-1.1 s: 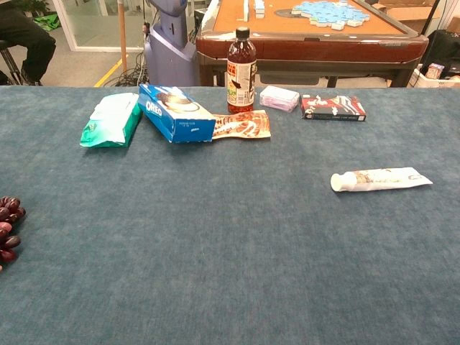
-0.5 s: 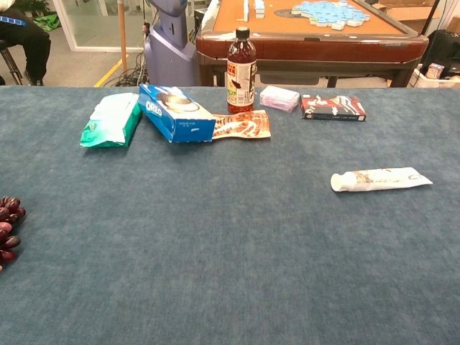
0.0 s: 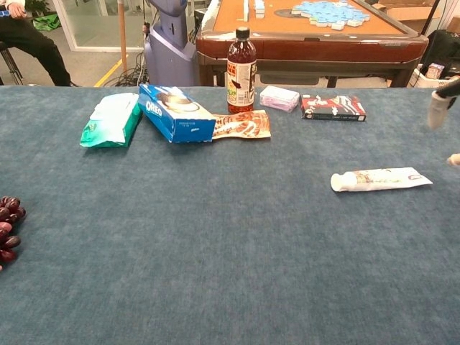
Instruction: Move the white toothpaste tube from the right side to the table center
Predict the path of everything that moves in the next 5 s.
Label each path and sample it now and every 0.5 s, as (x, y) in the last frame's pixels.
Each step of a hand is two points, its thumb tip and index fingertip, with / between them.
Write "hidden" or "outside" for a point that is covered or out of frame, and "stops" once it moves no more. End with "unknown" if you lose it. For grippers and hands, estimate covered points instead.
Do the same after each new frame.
white toothpaste tube: (380, 180) (380, 180) (380, 180) (380, 179) (379, 176) (369, 168) (333, 147) (287, 140) (252, 145) (240, 152) (235, 148)
left robot hand: outside outside outside outside outside outside (0, 170)/(50, 121) (63, 187)/(123, 144) (105, 207)/(172, 166) (115, 215)/(182, 176) (112, 223)/(181, 183)
right robot hand: (448, 160)/(433, 127) (382, 174)/(366, 147) (369, 187)/(353, 163) (368, 190)/(356, 170) (362, 182)/(354, 165) (346, 171)/(336, 154) (313, 155)/(295, 142) (267, 153)/(248, 141) (234, 161)/(213, 149) (222, 169)/(201, 156) (217, 167)/(198, 154)

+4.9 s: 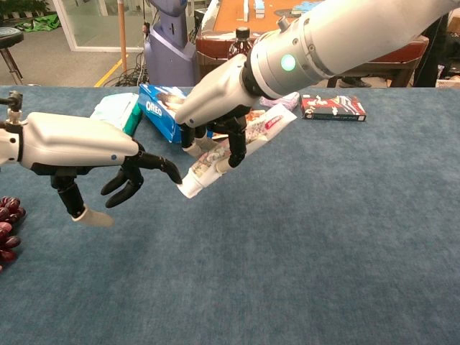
white toothpaste tube: (236, 149) (231, 142) (227, 138) (233, 135) (230, 135) (241, 129) (267, 133) (258, 155) (239, 174) (234, 196) (234, 196)
left robot hand: (112, 222)/(180, 183) (114, 226)/(181, 187) (119, 227)/(186, 188) (116, 235)/(176, 202) (118, 234)/(177, 202) (111, 227)/(176, 191) (79, 203)/(144, 166) (56, 186)/(119, 146) (45, 177)/(108, 136) (48, 169)/(109, 127) (24, 139)/(71, 92)
right robot hand: (218, 167)/(198, 155) (212, 163)/(198, 152) (210, 158)/(199, 148) (208, 152)/(195, 139) (205, 149)/(193, 137) (214, 144)/(203, 130) (239, 143)/(232, 129) (235, 163)/(227, 147) (231, 174)/(224, 158) (256, 162)/(211, 110) (375, 119)/(340, 51)

